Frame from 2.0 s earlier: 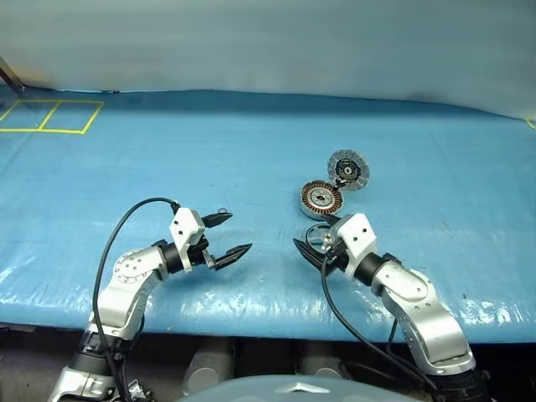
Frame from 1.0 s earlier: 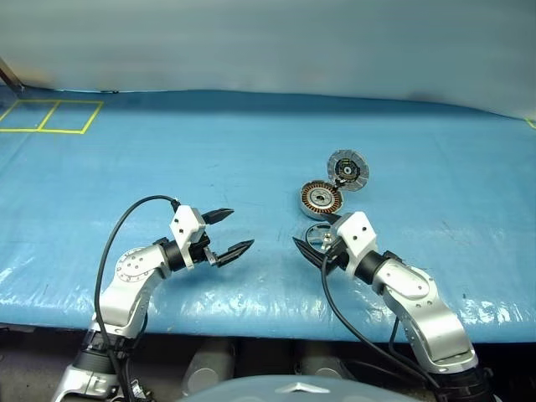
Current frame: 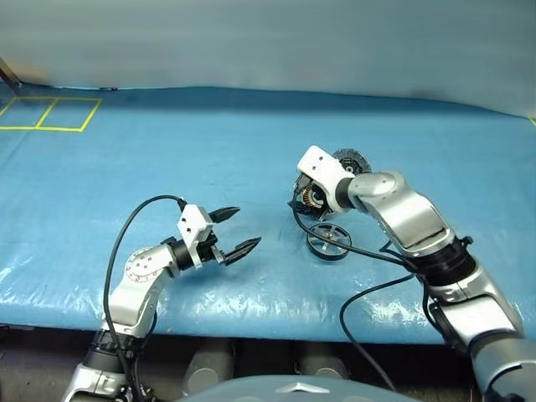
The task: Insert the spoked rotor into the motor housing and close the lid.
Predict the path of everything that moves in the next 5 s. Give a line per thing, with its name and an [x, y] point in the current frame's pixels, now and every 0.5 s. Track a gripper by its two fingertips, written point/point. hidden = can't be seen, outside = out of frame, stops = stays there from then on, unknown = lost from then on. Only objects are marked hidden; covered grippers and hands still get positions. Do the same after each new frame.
motor housing with copper coils: [322, 199] [322, 199] [322, 199] [321, 199] [319, 198] [302, 203] [281, 221] [275, 225] [273, 228] stops
round lid with circuit board: [350, 168] [349, 168] [348, 168] [347, 168] [346, 167] [323, 169] [296, 189] [287, 193] [278, 192] [267, 192] [260, 193]
left gripper: [240, 209]/[261, 238] [240, 212]/[261, 241] [240, 216]/[261, 244] [240, 218]/[262, 246] [241, 219]/[263, 247] [239, 219]/[260, 246] [229, 219]/[250, 246] [230, 219]/[252, 247] [221, 214]/[245, 239] [208, 206]/[235, 229] [195, 196]/[223, 215]
right gripper: [288, 203]/[315, 182] [296, 212]/[321, 187] [300, 217]/[323, 191] [303, 220]/[324, 193] [307, 216]/[321, 197] [298, 220]/[305, 203] [283, 240]/[285, 222] [277, 244]/[278, 226] [280, 245]/[285, 224] [283, 245]/[293, 221] [283, 247]/[301, 226]

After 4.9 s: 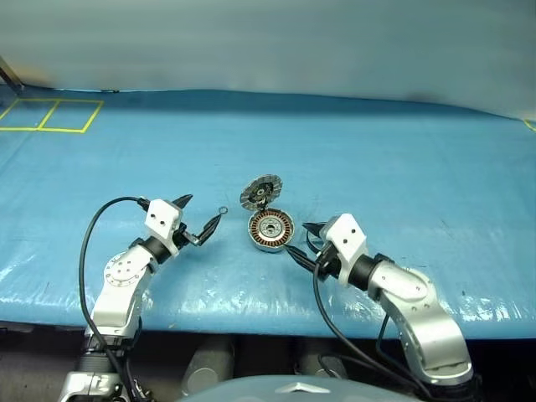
small metal washer: [222, 210] [222, 210] [222, 210] [223, 210] [223, 212] [222, 225] [258, 219] [271, 223] stops
left gripper: [193, 195]/[222, 214] [204, 201]/[229, 219] [209, 202]/[234, 217] [211, 202]/[233, 213] [218, 209]/[229, 214] [220, 222]/[227, 227] [255, 215]/[262, 223] [268, 218]/[275, 227] stops
right gripper: [284, 245]/[301, 224] [280, 251]/[300, 234] [272, 258]/[290, 237] [269, 262]/[287, 240] [272, 263]/[289, 241] [273, 261]/[290, 239] [283, 254]/[301, 234] [290, 252]/[309, 234] [289, 254]/[309, 236] stops

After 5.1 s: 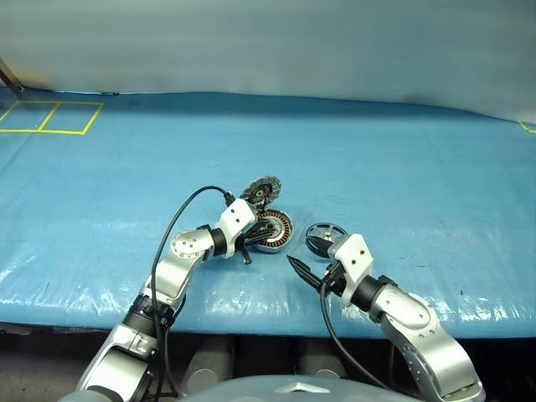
right gripper: [286, 255]/[307, 238] [289, 265]/[308, 248] [282, 264]/[302, 246] [281, 271]/[300, 252] [281, 273]/[300, 255] stops

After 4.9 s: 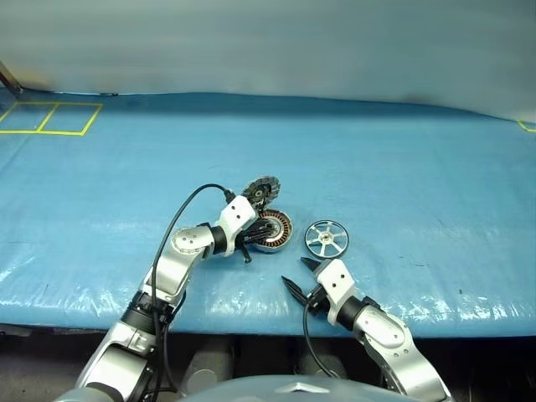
left gripper: [268, 221]/[275, 230] [261, 214]/[276, 234] [265, 216]/[275, 230] [269, 218]/[275, 227] [273, 220]/[276, 224] [271, 219]/[274, 223] [271, 219]/[273, 223] [267, 221]/[269, 225] [253, 229]/[255, 232] [243, 235]/[246, 237] [242, 236]/[244, 239]
right gripper: [281, 276]/[300, 257] [280, 276]/[298, 257] [279, 278]/[298, 259] [279, 280]/[298, 261] [279, 281]/[297, 263] [278, 281]/[297, 262] [277, 281]/[296, 262] [277, 273]/[294, 257] [271, 237]/[279, 229] [266, 220]/[270, 216] [263, 218]/[267, 214]

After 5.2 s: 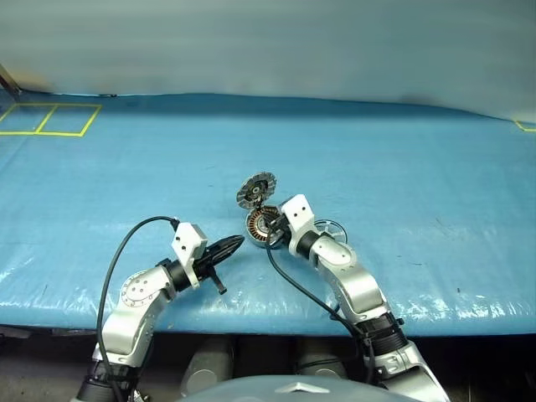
left gripper: [243, 236]/[245, 239] [245, 234]/[248, 237] [248, 232]/[250, 234] [247, 231]/[250, 234] [250, 231]/[252, 234] [252, 230]/[255, 234] [254, 233]/[257, 237] [258, 237]/[261, 241] [265, 243]/[267, 246] [270, 244]/[271, 247] [269, 245]/[270, 249]
right gripper: [263, 217]/[266, 214] [266, 224]/[270, 221] [267, 228]/[270, 225] [270, 229]/[273, 226] [269, 231]/[272, 227] [267, 232]/[271, 228] [282, 233]/[288, 224] [304, 240]/[314, 221] [318, 250]/[326, 217] [332, 246]/[329, 207] [333, 259]/[323, 221]

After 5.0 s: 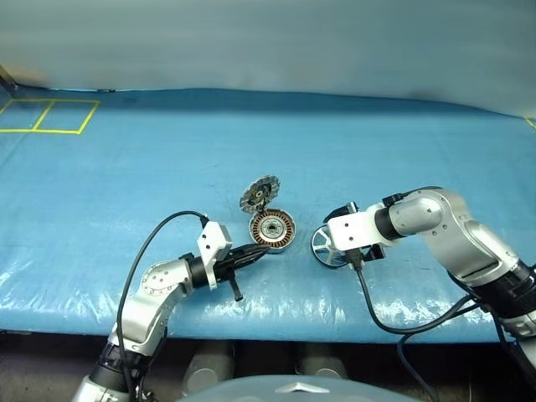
spoked rotor: [333, 246] [338, 247] [339, 246] [337, 247] [331, 244] [298, 224] [282, 219] [278, 223] stops
left gripper: [269, 245]/[270, 249] [272, 254]/[273, 257] [278, 260]/[279, 263] [276, 260]/[276, 264] [270, 256]/[271, 260] [247, 242]/[248, 246] [241, 241]/[242, 244] [243, 243]/[244, 245] [246, 249]/[247, 252] [245, 244]/[247, 246] [245, 244]/[248, 246]
right gripper: [333, 259]/[323, 221] [337, 260]/[327, 224] [338, 264]/[333, 227] [337, 263]/[338, 236] [332, 253]/[331, 238] [300, 235]/[302, 214] [284, 230]/[285, 208] [282, 234]/[284, 213] [279, 233]/[282, 212] [277, 232]/[279, 209] [276, 236]/[277, 209]

